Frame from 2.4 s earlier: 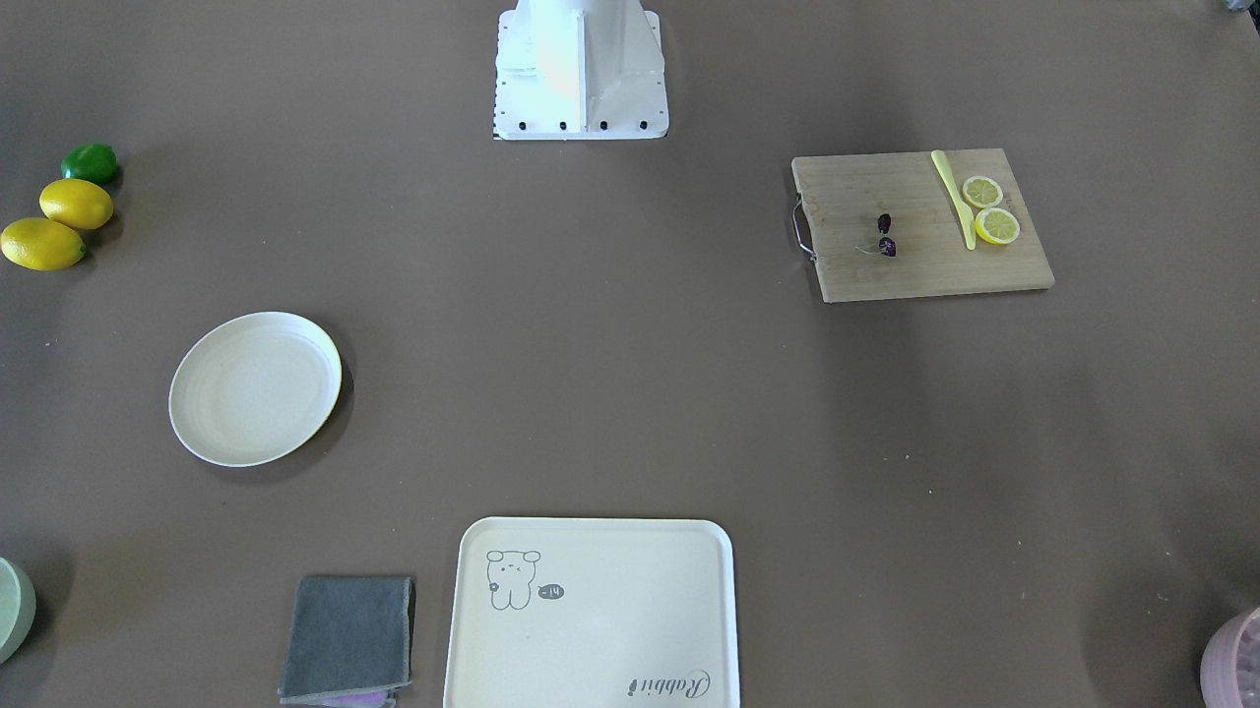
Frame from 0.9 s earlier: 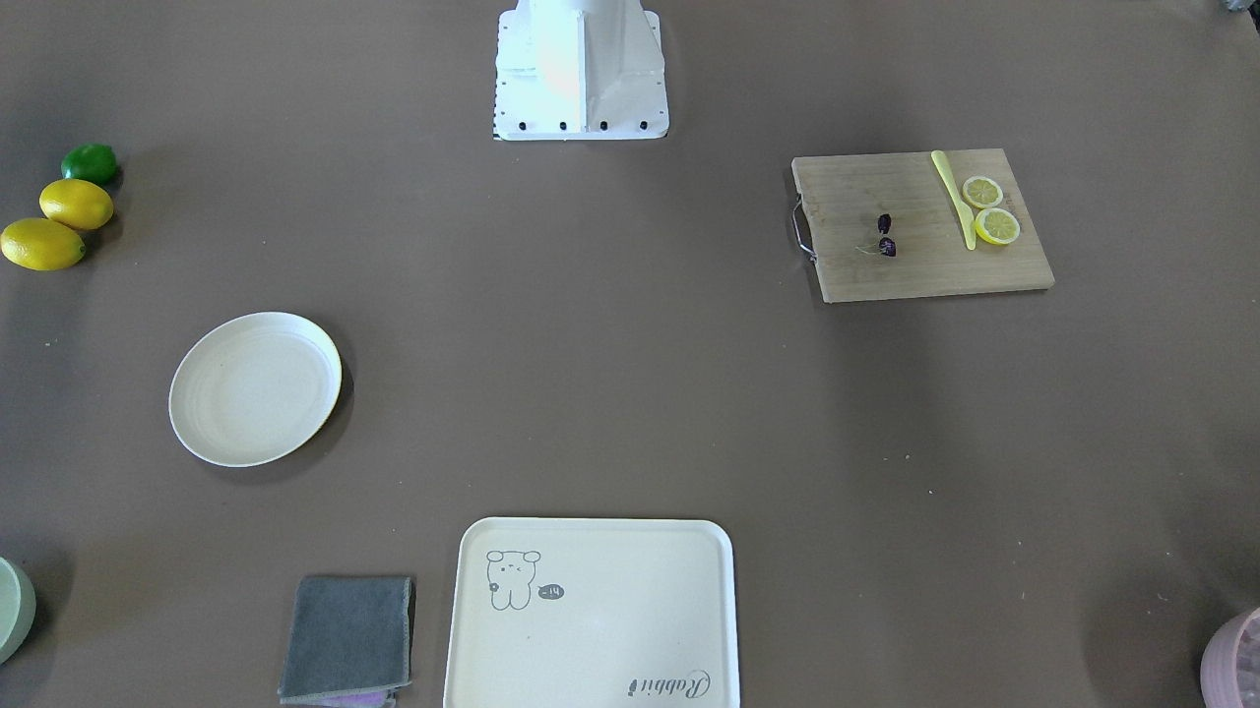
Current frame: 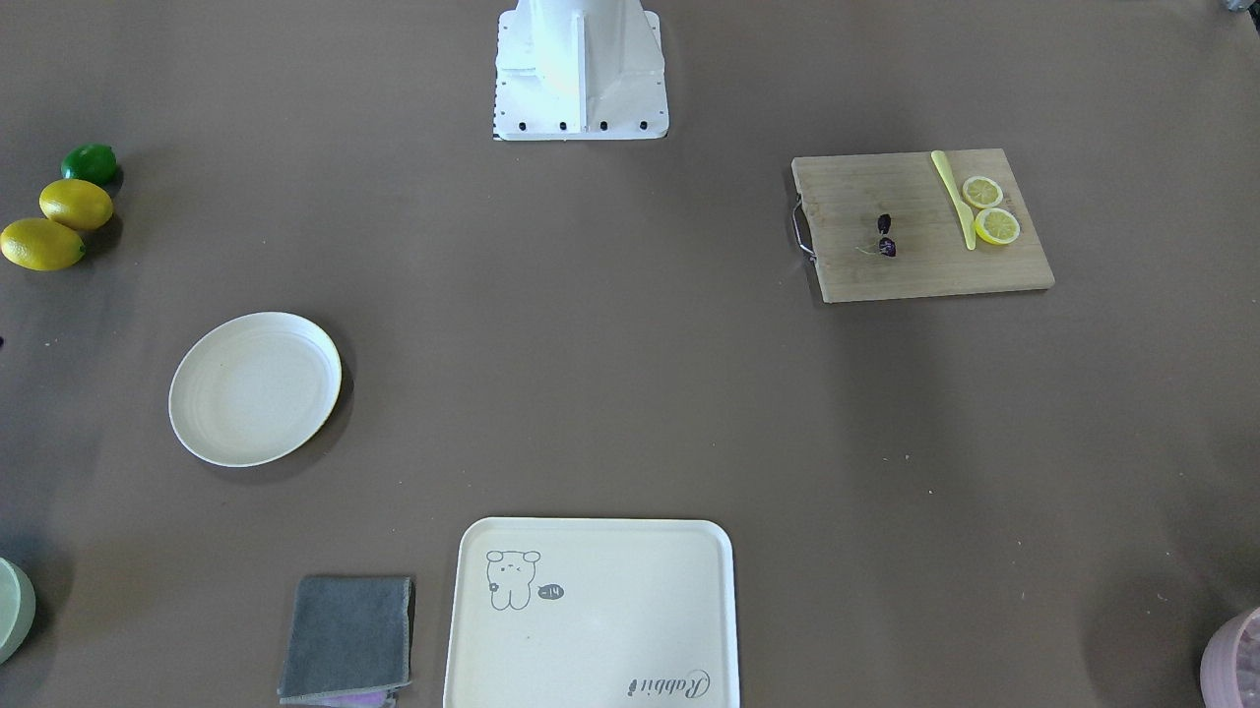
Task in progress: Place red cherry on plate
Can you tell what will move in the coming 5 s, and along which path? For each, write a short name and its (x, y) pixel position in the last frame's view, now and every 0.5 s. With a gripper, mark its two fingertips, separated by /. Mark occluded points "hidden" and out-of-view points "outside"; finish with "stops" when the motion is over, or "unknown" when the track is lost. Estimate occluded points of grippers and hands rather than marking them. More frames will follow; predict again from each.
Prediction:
round white plate: (256, 389) (256, 389) (306, 384) (382, 375) (455, 362) (518, 336) (580, 309) (610, 297) stops
robot's left gripper: outside outside outside outside outside outside outside outside (1228, 248)/(1165, 225) (1039, 254)/(977, 237) (948, 249)/(889, 234)
robot's right gripper: outside (152, 365)/(87, 368) (221, 366)/(172, 368) (257, 364)/(246, 365) (372, 340)/(370, 340) (499, 278)/(496, 278) (544, 271)/(534, 271) (520, 295)/(450, 297) (294, 323)/(198, 331) outside outside

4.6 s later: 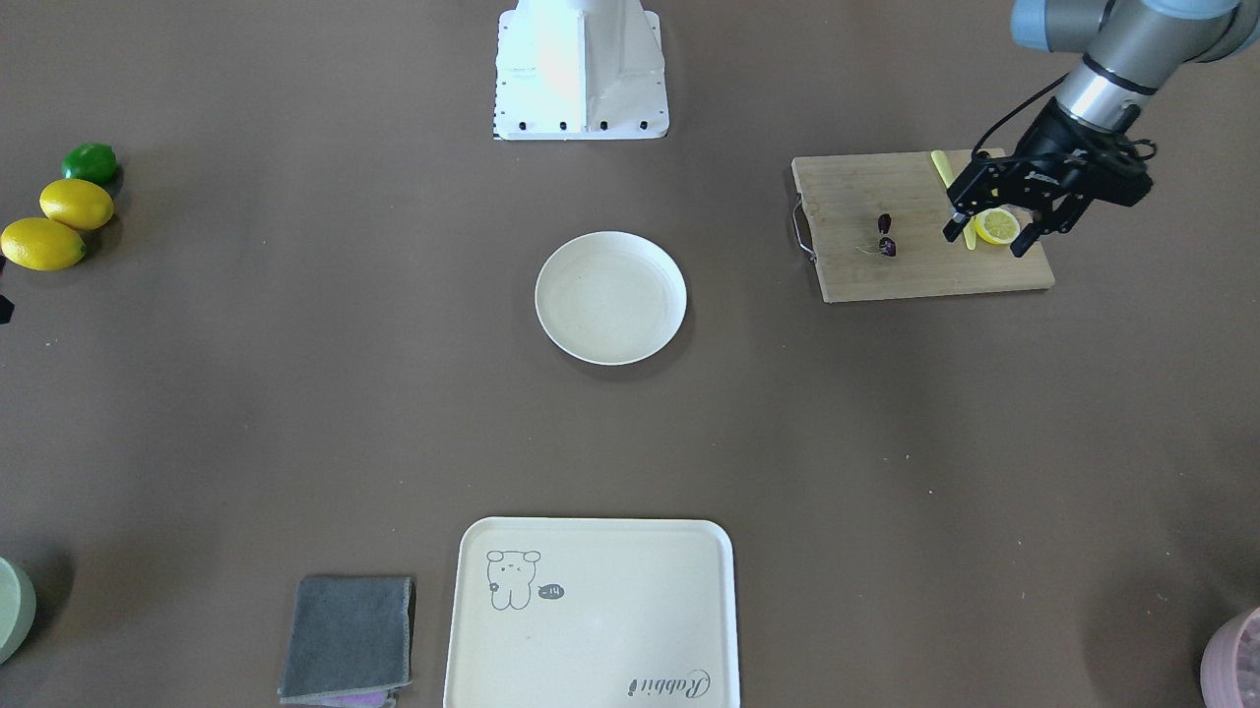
pair of dark red cherries: (886, 236) (887, 237) (887, 237) (870, 241) (813, 253) (755, 264) (702, 276) (660, 290) (618, 304) (602, 309) (602, 309)
robot's left gripper: (1016, 256)/(954, 240) (937, 246)/(880, 232) (901, 236)/(862, 225) (888, 230)/(882, 228) (852, 222)/(845, 220) (743, 243)/(736, 241) (639, 258)/(618, 253) (716, 270)/(649, 257) (956, 304)/(882, 293) (1245, 285)/(1161, 263) outside

